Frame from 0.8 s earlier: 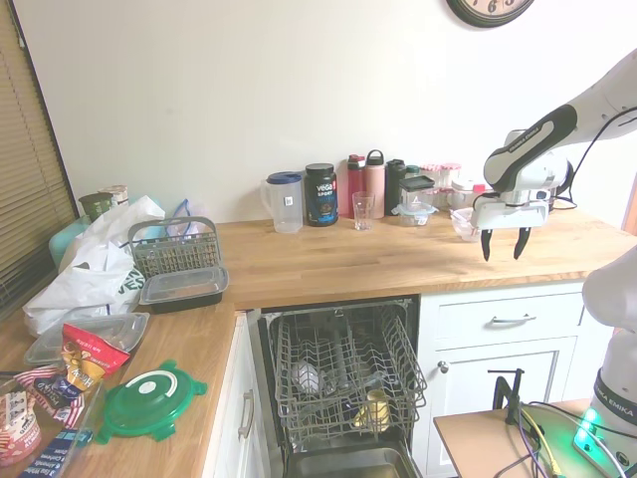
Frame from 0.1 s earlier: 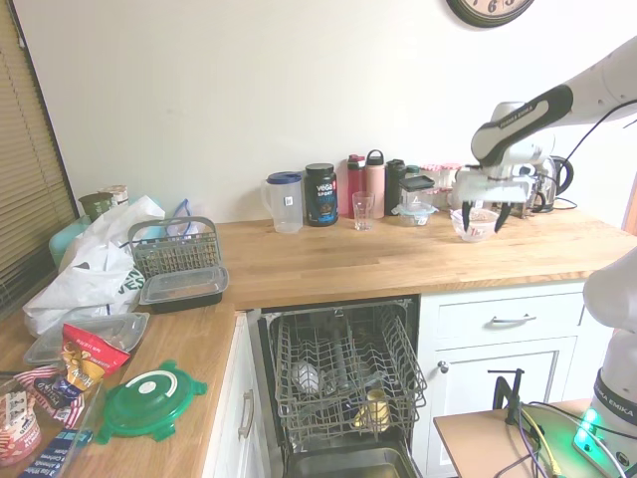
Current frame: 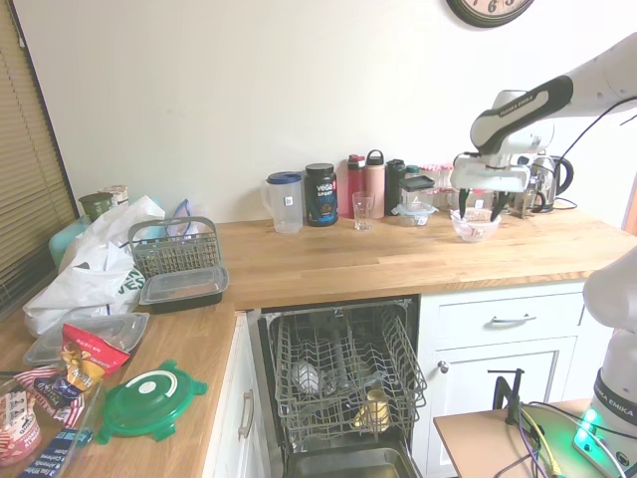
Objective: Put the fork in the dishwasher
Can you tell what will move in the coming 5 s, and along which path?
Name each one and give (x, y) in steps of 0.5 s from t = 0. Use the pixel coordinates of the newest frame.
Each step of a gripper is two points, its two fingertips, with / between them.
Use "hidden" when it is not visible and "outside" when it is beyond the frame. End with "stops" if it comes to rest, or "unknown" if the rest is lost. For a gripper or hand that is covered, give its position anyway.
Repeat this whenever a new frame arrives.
white plastic fork: (464, 221) (464, 221) (464, 221) (464, 221) (464, 221) (463, 221) (462, 220) (464, 214) (459, 196) (440, 212) (409, 270)
robot gripper: (462, 219)/(492, 221) (452, 211)/(479, 217) (443, 204)/(468, 215) (441, 208)/(465, 218) (446, 211)/(468, 220) (451, 213)/(464, 220) (452, 216)/(460, 221) (456, 211)/(461, 215) (452, 191)/(457, 194) (435, 207)/(440, 208) (406, 269)/(411, 267)

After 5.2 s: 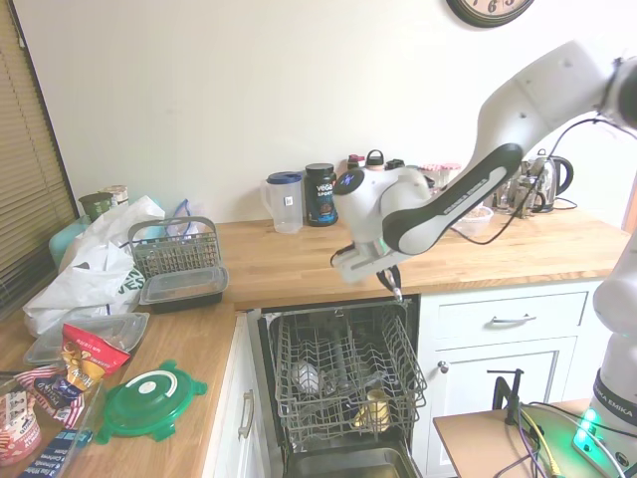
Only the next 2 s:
white plastic fork: (397, 294) (375, 321) (371, 332) (380, 349) (383, 363)
robot gripper: (395, 294)/(400, 290) (369, 316)/(375, 312) (363, 325)/(369, 321) (373, 342)/(379, 338) (373, 360)/(383, 352)

